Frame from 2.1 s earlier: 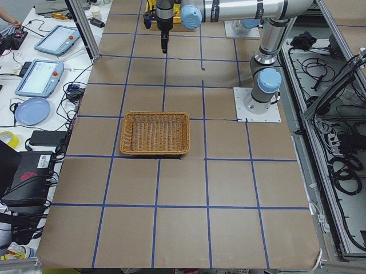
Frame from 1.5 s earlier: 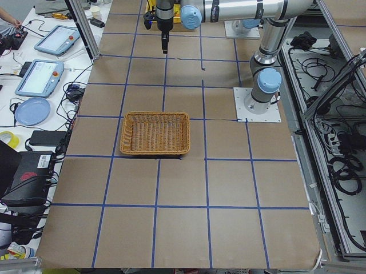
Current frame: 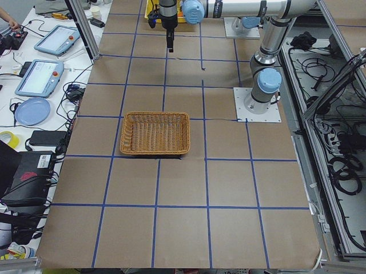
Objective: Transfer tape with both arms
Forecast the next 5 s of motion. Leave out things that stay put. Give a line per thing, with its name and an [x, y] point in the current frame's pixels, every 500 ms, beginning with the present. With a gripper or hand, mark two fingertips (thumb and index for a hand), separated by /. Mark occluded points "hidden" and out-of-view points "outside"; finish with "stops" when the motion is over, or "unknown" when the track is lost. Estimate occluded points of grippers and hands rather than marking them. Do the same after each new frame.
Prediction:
robot's right gripper: outside outside outside outside outside [169, 9]/[162, 3] [172, 13]/[166, 8] [173, 12]/[170, 9] [171, 5]/[170, 4] [166, 5]/[166, 3] [168, 24]/[168, 22]

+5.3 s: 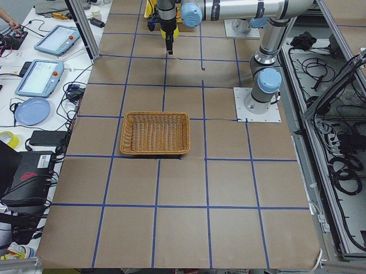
yellow tape roll: [170, 31] [176, 50] [178, 56] [179, 61] [181, 65] [181, 66] [181, 66] [181, 66] [181, 67] [180, 68] [176, 69]
robot's left gripper: [171, 55]/[172, 43] [171, 55]/[171, 43] [170, 55]/[171, 44] [170, 55]/[171, 43] [173, 52]/[174, 40] [179, 56]/[180, 45] [185, 68]/[186, 57] [184, 73]/[185, 62] [179, 77]/[180, 66] [178, 75]/[179, 71] [175, 76]/[175, 73]
robot's right gripper: [171, 39]/[171, 37] [177, 60]/[177, 58] [181, 67]/[182, 65] [174, 55]/[175, 48] [168, 20]/[170, 13] [173, 1]/outside [174, 0]/outside outside outside outside outside

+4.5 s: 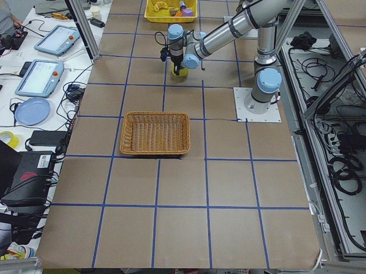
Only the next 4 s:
yellow tape roll: [180, 68] [176, 69] [173, 76] [171, 95] [167, 109] [162, 123] [158, 135] stops
human hand on the right: [18, 27]/[22, 26] [15, 29]/[19, 28] [13, 31]/[17, 29] [13, 32]/[17, 31] stops
robot's left gripper: [178, 76]/[179, 70] [175, 76]/[176, 73] [169, 80]/[169, 77] [167, 107]/[169, 105] [164, 130]/[165, 127] [156, 139]/[157, 136] [151, 140]/[157, 129] [146, 115]/[153, 104] [158, 80]/[160, 69]

